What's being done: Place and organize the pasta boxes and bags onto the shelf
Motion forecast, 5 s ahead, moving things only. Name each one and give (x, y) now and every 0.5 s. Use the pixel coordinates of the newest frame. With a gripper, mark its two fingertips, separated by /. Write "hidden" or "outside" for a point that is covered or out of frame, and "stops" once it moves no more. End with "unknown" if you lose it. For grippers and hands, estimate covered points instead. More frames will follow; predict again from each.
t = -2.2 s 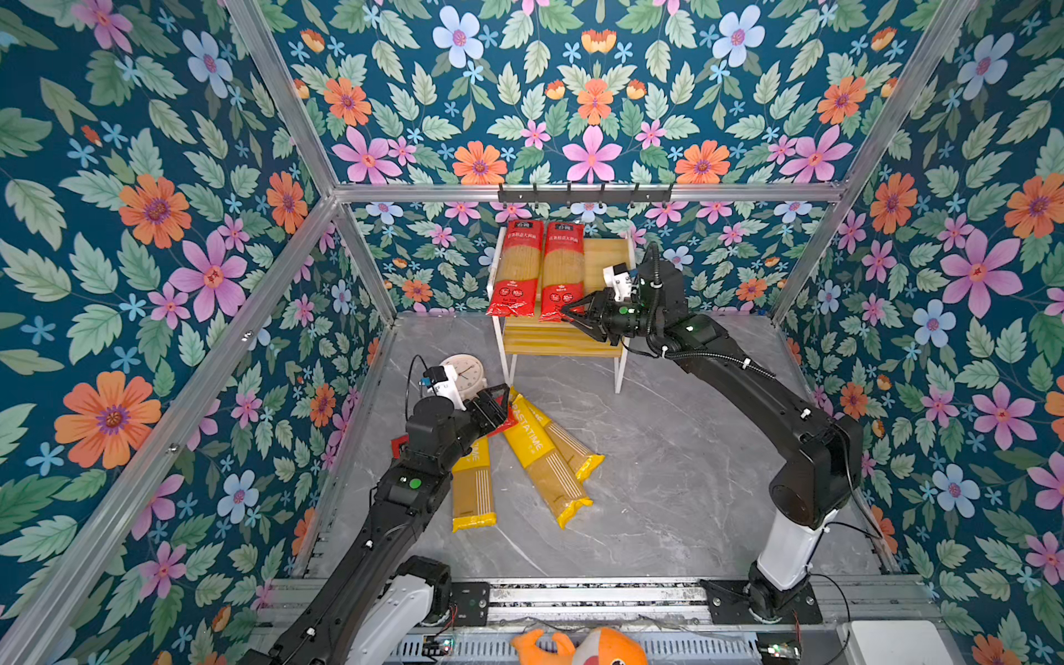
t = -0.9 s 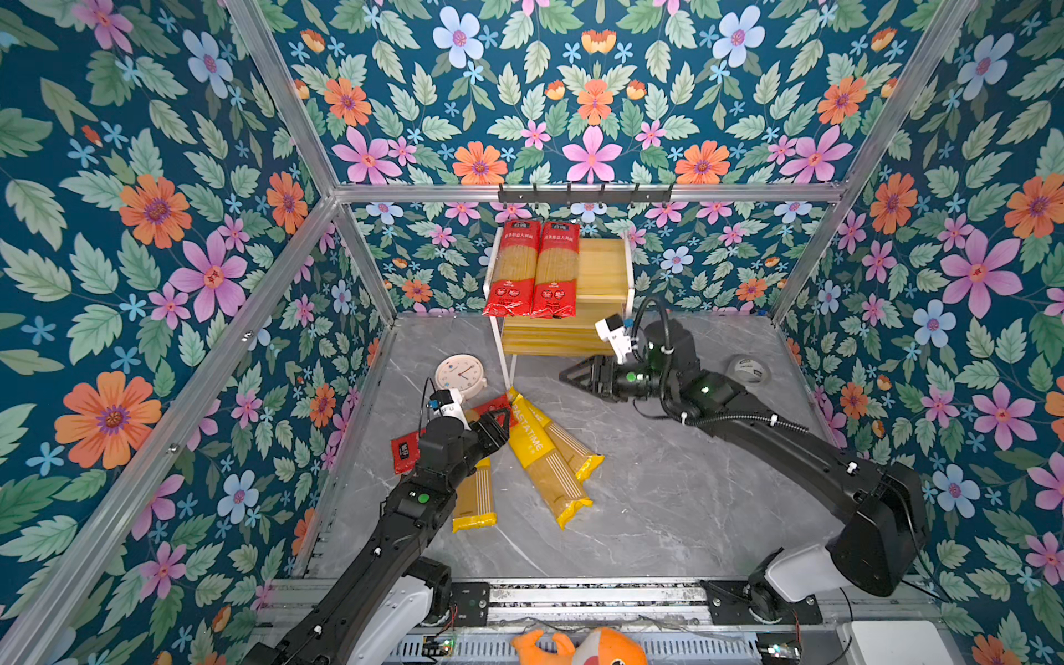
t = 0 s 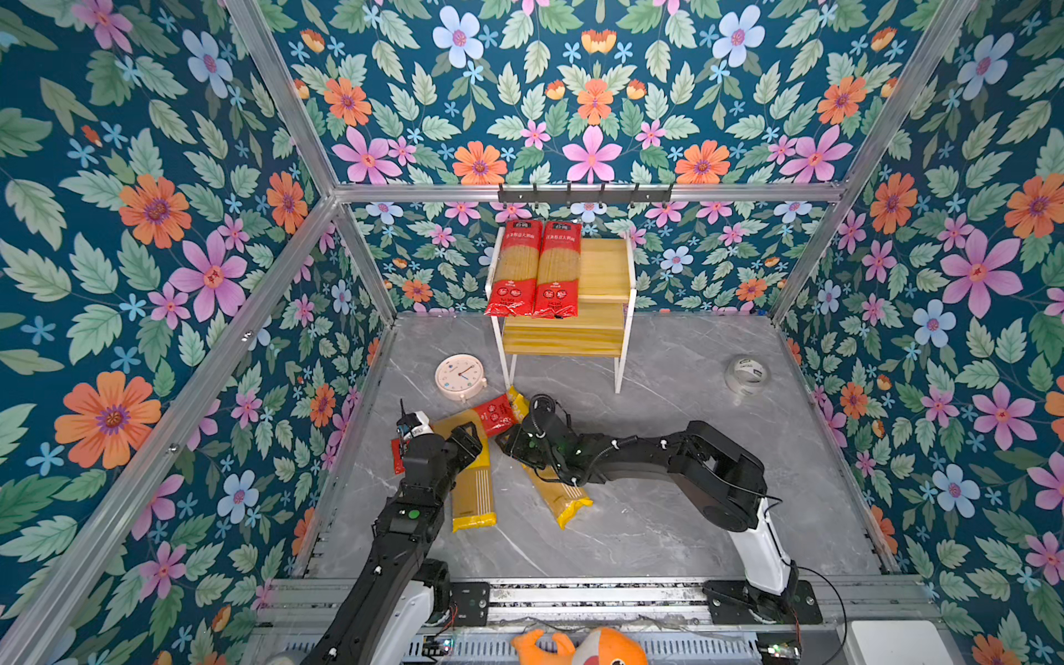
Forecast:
red spaghetti bag: (454, 434) (454, 429) (455, 427) (502, 443) (537, 451) (540, 451) (549, 452) (557, 454) (560, 454) (549, 454) (544, 450)
robot's left gripper: (452, 442)/(473, 425) (439, 439)/(461, 421) (444, 438)/(465, 421) (462, 431)/(480, 417) (523, 453)/(544, 447) (538, 496)/(561, 491) (507, 483)/(527, 471) (527, 436)/(549, 429) (535, 464)/(556, 458) stops
robot's right gripper: (498, 437)/(512, 445) (489, 423)/(500, 434) (491, 418)/(492, 419) (546, 432)/(547, 433) (590, 447)/(601, 456) (592, 427)/(612, 434) (585, 442)/(592, 445) (602, 479)/(617, 487) (600, 465)/(616, 473) (585, 475)/(592, 480) (576, 474)/(585, 480)

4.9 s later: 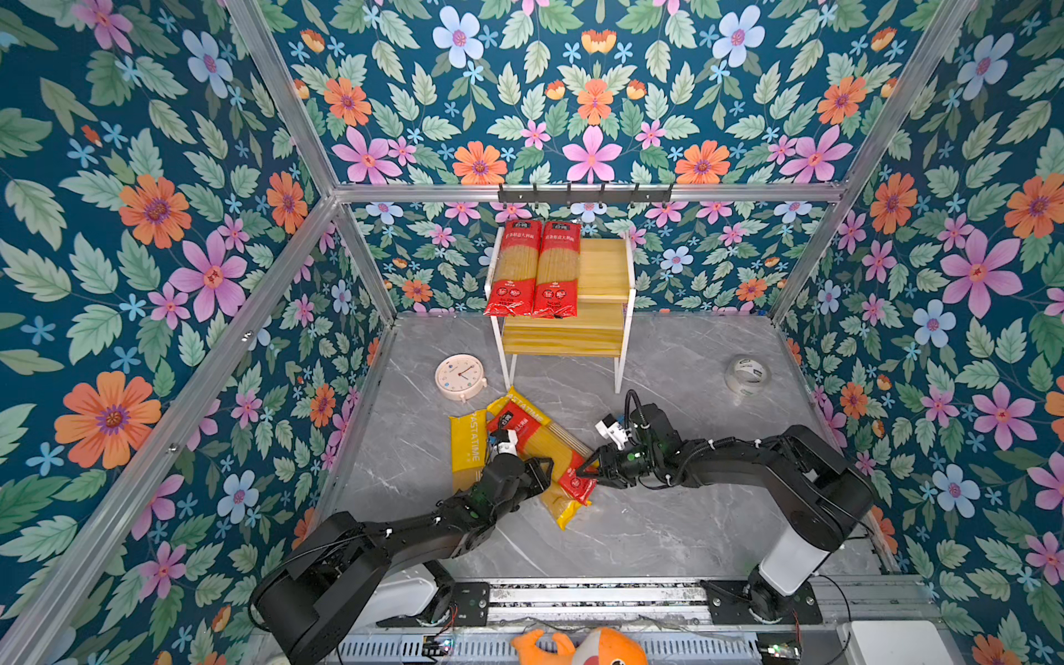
red spaghetti bag: (544, 451) (547, 447) (557, 446) (559, 435) (555, 431) (548, 429) (522, 430) (503, 429) (505, 426) (513, 417) (522, 407)
robot's left gripper: (539, 468)/(552, 462) (538, 464)/(552, 457) (513, 445)/(530, 434) (500, 431)/(519, 419) (496, 434)/(516, 422) (503, 444)/(520, 428) (512, 443)/(519, 426) (504, 428)/(506, 420) (506, 425)/(507, 422) (519, 421)/(520, 418) (507, 421)/(512, 414)
robot's right gripper: (576, 473)/(586, 479) (578, 473)/(581, 475) (590, 466)/(591, 466) (586, 450)/(587, 450) (580, 442)/(581, 442) (572, 437)/(573, 437) (550, 435)/(551, 436) (540, 451)/(541, 452) (542, 454)/(549, 461) (540, 458)/(542, 459) (545, 442)/(547, 441)

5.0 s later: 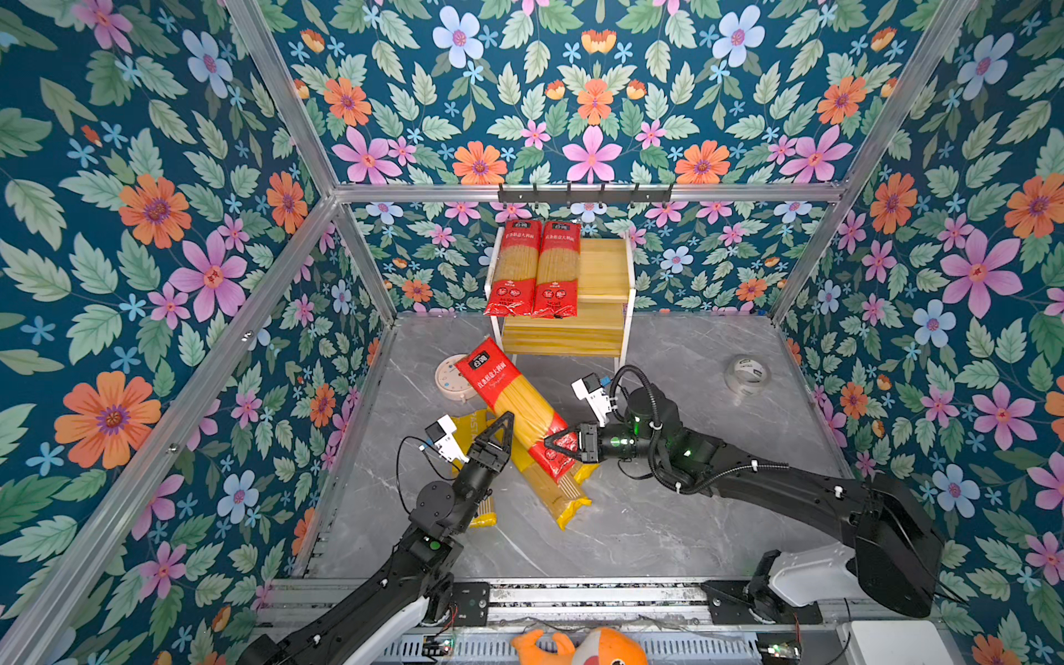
red spaghetti bag: (522, 407) (554, 326) (610, 259) (610, 270) stops
robot's left gripper: (507, 421)/(512, 414) (509, 424)/(518, 418) (515, 426)/(526, 419) (525, 432)/(537, 425) (527, 432)/(539, 425) (527, 433)/(539, 426) (515, 450)/(535, 437) (510, 486)/(532, 471) (520, 483)/(536, 472) (538, 470)/(555, 461) (528, 479)/(542, 471)
robot's right gripper: (545, 442)/(547, 441) (561, 361)/(562, 361) (614, 295)/(615, 298) (606, 280)/(612, 296) (618, 304)/(624, 316) (600, 303)/(606, 316) (580, 416)/(594, 421) (554, 466)/(570, 467) (544, 478)/(558, 479) (567, 474)/(582, 477) (561, 457)/(576, 458)

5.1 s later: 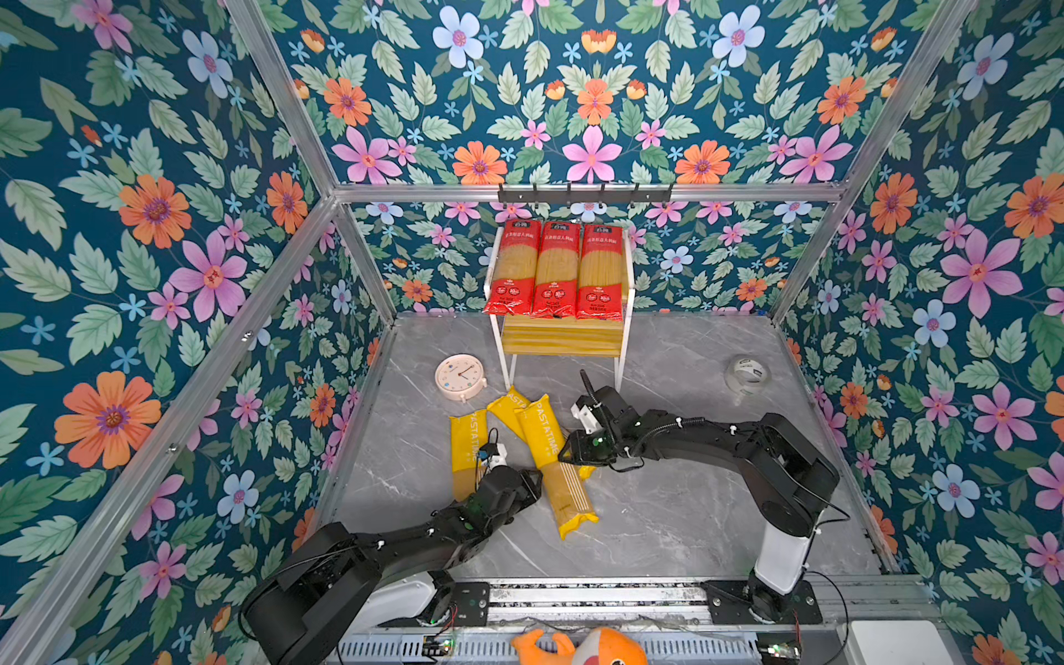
yellow spaghetti bag: (555, 465) (549, 469) (562, 467) (578, 449) (596, 438) (604, 422) (590, 411) (583, 407) (582, 410) (574, 404) (573, 399)
robot's left gripper: (530, 480)/(540, 474) (532, 480)/(539, 476) (535, 456)/(546, 452) (534, 442)/(552, 442) (537, 430)/(561, 436) (563, 441)/(579, 447) (581, 439)/(590, 445) (586, 434)/(590, 436) (587, 435)/(589, 435) (582, 427)/(584, 427) (581, 420)/(582, 419)
robot's right gripper: (559, 458)/(573, 459) (547, 466)/(556, 466) (564, 465)/(565, 465) (581, 445)/(582, 446) (600, 439)/(601, 439) (606, 423)/(607, 423) (596, 412)/(596, 412) (589, 410)/(589, 410) (593, 407)/(595, 409) (608, 429)/(618, 431) (601, 453)/(613, 455)

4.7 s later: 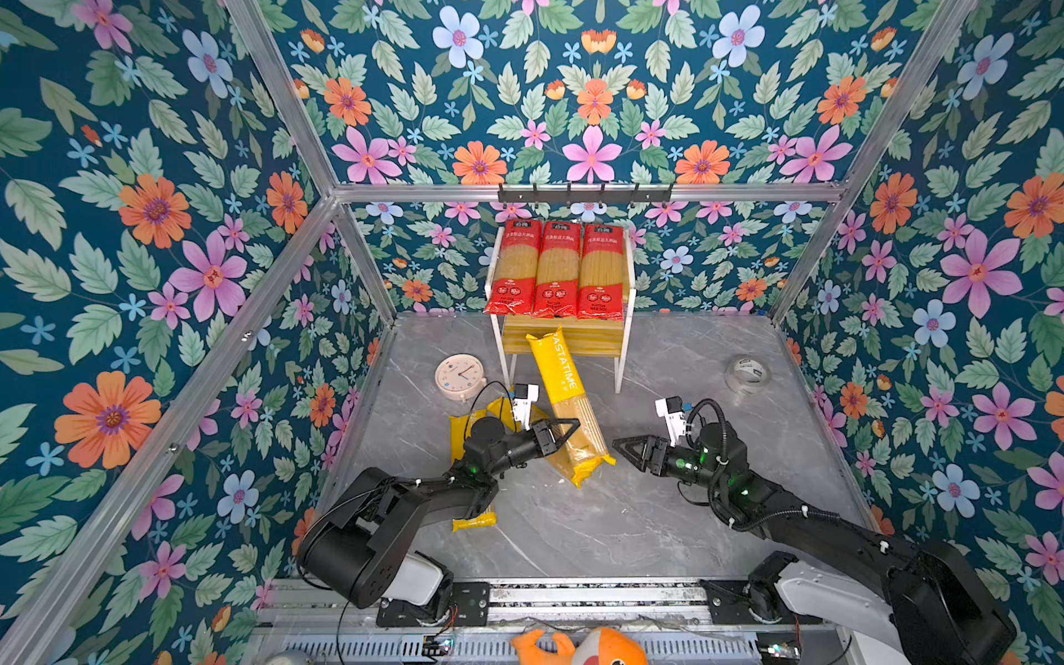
yellow spaghetti bag: (570, 401) (575, 398) (578, 394) (571, 376) (562, 352) (549, 331) (531, 324) (523, 318) stops
robot's left gripper: (577, 423)/(579, 422) (582, 419)/(584, 417) (587, 414)/(588, 412) (567, 408)/(572, 403) (529, 422)/(542, 416) (489, 435)/(509, 425) (488, 445)/(507, 434) (493, 445)/(511, 435) (490, 447)/(509, 437) (501, 465)/(521, 455) (515, 481)/(536, 470)
robot's right gripper: (613, 444)/(624, 446) (595, 448)/(609, 450) (593, 438)/(597, 439) (583, 420)/(586, 421) (561, 379)/(564, 381) (550, 363)/(553, 367) (521, 349)/(526, 355) (528, 359)/(530, 361) (517, 355)/(525, 366) (538, 398)/(550, 407) (564, 439)/(582, 442)

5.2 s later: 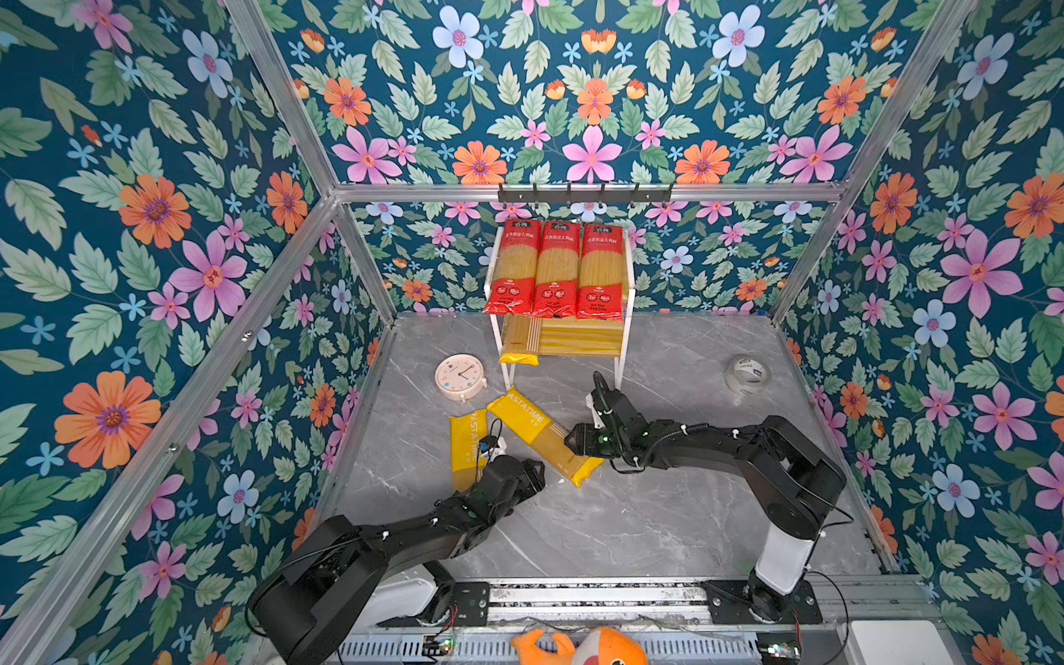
yellow spaghetti bag: (545, 436) (547, 441) (553, 444) (554, 444) (556, 445) (571, 456) (578, 461) (580, 463) (592, 456) (609, 445) (606, 428)
robot's left gripper: (521, 477)/(542, 466) (544, 464)/(563, 456) (519, 461)/(538, 452) (528, 468)/(546, 459) (539, 467)/(546, 464) (539, 465)/(549, 461) (542, 470)/(552, 466) (561, 470)/(567, 468) (560, 455)/(569, 452) (551, 440)/(570, 444) (559, 441)/(579, 453)
robot's right gripper: (566, 442)/(584, 444) (568, 490)/(584, 492) (595, 455)/(612, 461) (574, 455)/(588, 462) (559, 457)/(564, 459) (584, 469)/(587, 471) (596, 456)/(610, 464) (580, 457)/(586, 460) (595, 457)/(597, 458) (610, 444)/(611, 444) (610, 435)/(612, 434)

